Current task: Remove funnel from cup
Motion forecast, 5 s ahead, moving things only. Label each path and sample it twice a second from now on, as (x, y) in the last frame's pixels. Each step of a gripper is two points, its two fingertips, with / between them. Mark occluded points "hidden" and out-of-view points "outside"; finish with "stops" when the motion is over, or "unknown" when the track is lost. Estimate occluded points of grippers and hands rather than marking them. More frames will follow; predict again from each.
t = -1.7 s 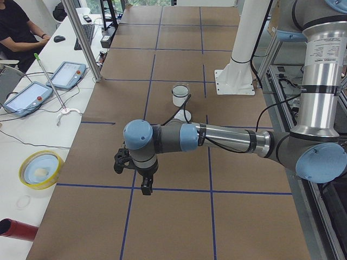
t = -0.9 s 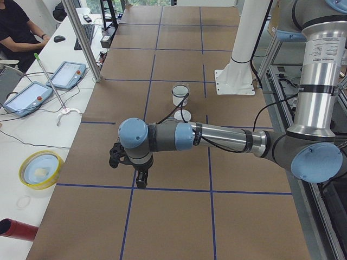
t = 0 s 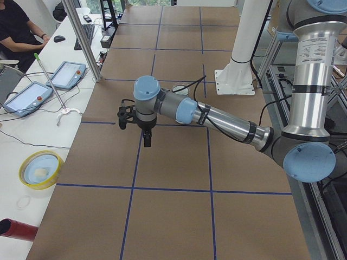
clear glass funnel: (181, 90) (181, 90) (181, 90) (181, 90) (181, 90) (181, 90) (181, 90) (180, 89) (176, 84) (168, 75) (157, 75)
black robot gripper: (147, 147)/(147, 145) (160, 113)/(162, 111) (168, 96)/(171, 94) (172, 93)/(176, 90) (177, 89)/(180, 86) (178, 88)/(181, 85) (177, 88)/(180, 86) (177, 87)/(179, 85) (172, 81)/(173, 79) (163, 70)/(164, 69) (151, 70)/(153, 69)

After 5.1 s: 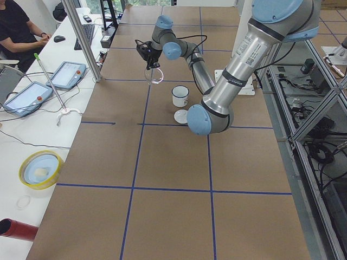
clear glass funnel: (153, 76) (135, 87) (133, 93) (134, 97) (135, 99) stops
black robot gripper: (147, 70)/(149, 69) (130, 81)/(132, 80) (128, 86)/(130, 85) (129, 91)/(130, 90) (129, 94)/(131, 92) (130, 95)/(132, 93) (140, 94)/(143, 92) (151, 94)/(155, 92) (163, 102)/(167, 100) (175, 110)/(179, 107) (184, 115)/(188, 113)

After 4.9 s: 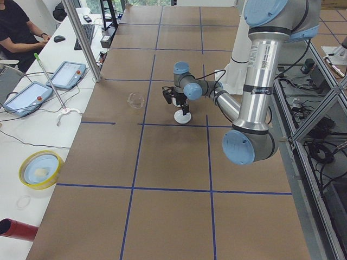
white round lid: (183, 116) (183, 116) (183, 116) (183, 116) (182, 116) (181, 112) (178, 102) (179, 94) (179, 89) stops
black robot gripper: (184, 115)/(188, 113) (184, 116)/(187, 113) (184, 116)/(187, 114) (184, 116)/(187, 114) (184, 116)/(186, 114) (182, 111)/(184, 110) (180, 102)/(182, 101) (180, 94)/(182, 92) (180, 88)/(182, 86) stops

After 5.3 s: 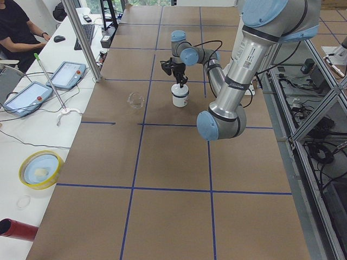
black robot gripper: (181, 88)/(183, 87) (181, 89)/(183, 87) (181, 89)/(183, 88) (181, 89)/(184, 88) (182, 89)/(184, 87) (182, 89)/(184, 87) (182, 88)/(185, 85) (168, 96)/(171, 93) (153, 123)/(155, 119) (148, 178)/(150, 175) (148, 184)/(149, 181)

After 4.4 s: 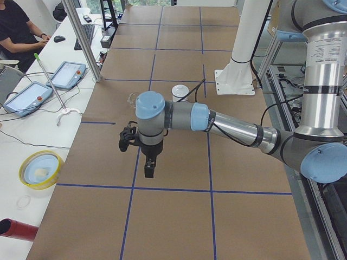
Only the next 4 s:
black robot gripper: (149, 178)/(150, 174) (148, 183)/(149, 180) (147, 189)/(148, 186) (146, 194)/(147, 191) (146, 195)/(147, 192) (147, 196)/(148, 193) stops

